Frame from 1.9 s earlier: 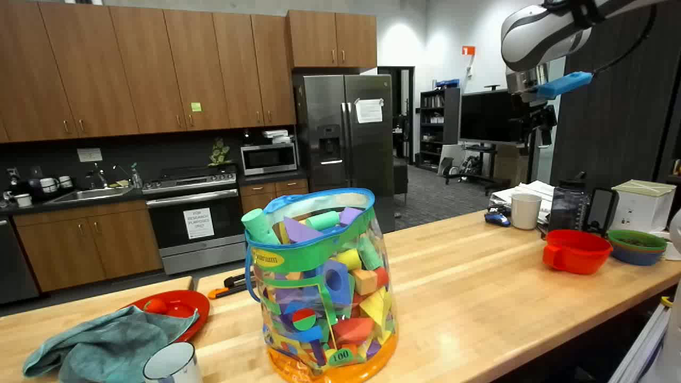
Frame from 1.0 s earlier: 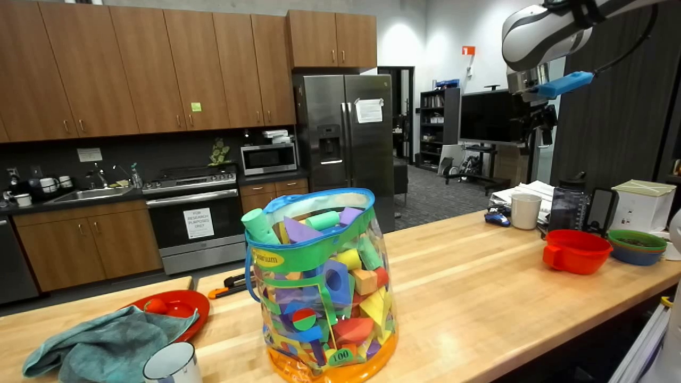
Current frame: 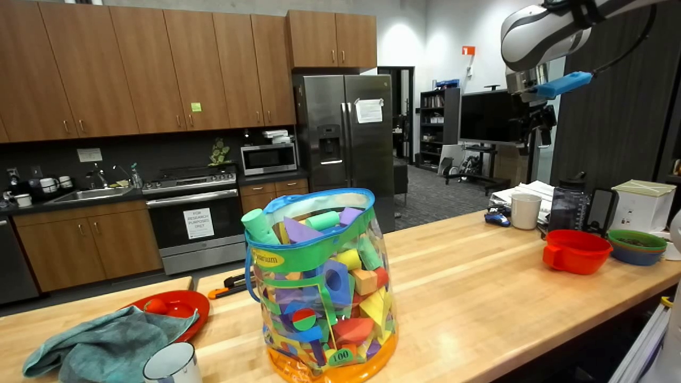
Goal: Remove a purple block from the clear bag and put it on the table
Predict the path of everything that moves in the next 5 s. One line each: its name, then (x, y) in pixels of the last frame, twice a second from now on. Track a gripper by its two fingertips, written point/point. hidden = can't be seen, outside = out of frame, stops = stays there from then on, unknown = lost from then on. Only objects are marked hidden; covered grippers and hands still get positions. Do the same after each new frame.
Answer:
black robot gripper: (522, 155)/(546, 145) (526, 159)/(546, 147) (530, 163)/(546, 149) (530, 168)/(542, 151) (519, 175)/(532, 155) (508, 181)/(522, 159) (441, 172)/(451, 153) (384, 168)/(395, 149) (373, 174)/(385, 155) (361, 180)/(373, 159) (346, 185)/(361, 163)

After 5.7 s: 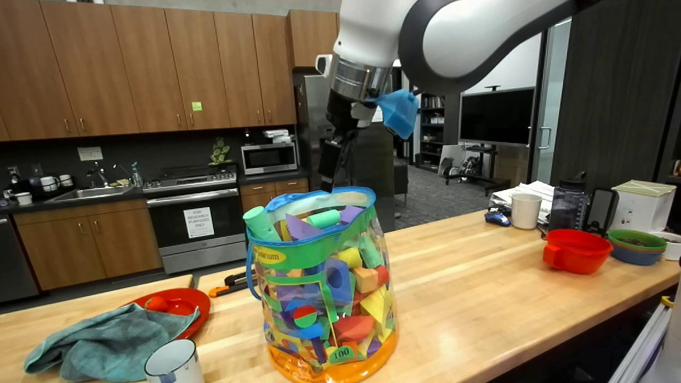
black robot gripper: (326, 193)/(343, 169) (341, 195)/(355, 172) (355, 207)/(368, 181) (358, 218)/(371, 191) (351, 220)/(366, 193) (338, 213)/(355, 188) (337, 214)/(355, 189) (339, 219)/(357, 194) (342, 224)/(360, 199) (348, 223)/(356, 211) (347, 221)/(354, 209)

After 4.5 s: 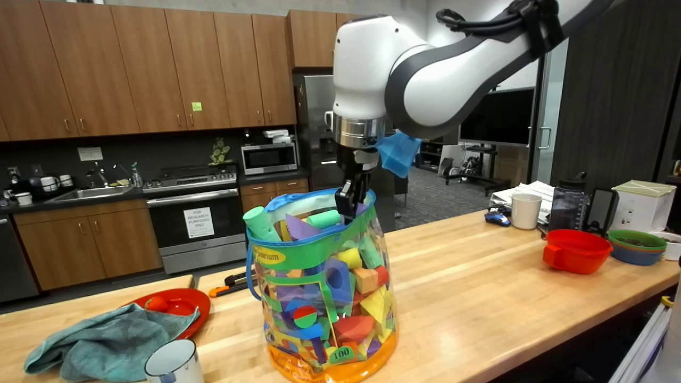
purple foam block: (352, 219) (351, 216) (341, 189) (337, 150) (354, 132) (385, 135) (403, 172) (410, 207) (408, 230) (412, 244) (417, 252)
black robot gripper: (348, 223)/(356, 211) (347, 221)/(354, 209) (333, 191)/(343, 180) (329, 151)/(340, 141) (346, 132)/(357, 124) (377, 133)/(389, 128) (394, 170)/(407, 164) (401, 205)/(414, 198) (401, 229)/(414, 222) (406, 243)/(418, 236) (410, 251)/(422, 243)

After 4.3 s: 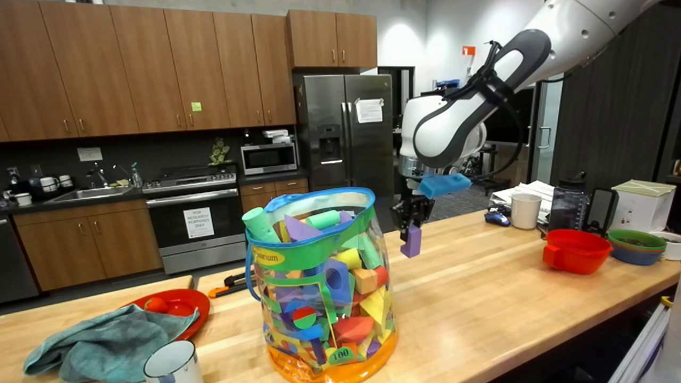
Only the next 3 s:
purple foam block: (411, 242) (415, 249) (420, 257) (424, 265) (427, 271) stops
black robot gripper: (404, 240)/(417, 233) (409, 248)/(421, 241) (413, 256)/(425, 248) (417, 264)/(429, 256) (416, 269)/(432, 258) (411, 261)/(432, 246) (409, 251)/(430, 236)

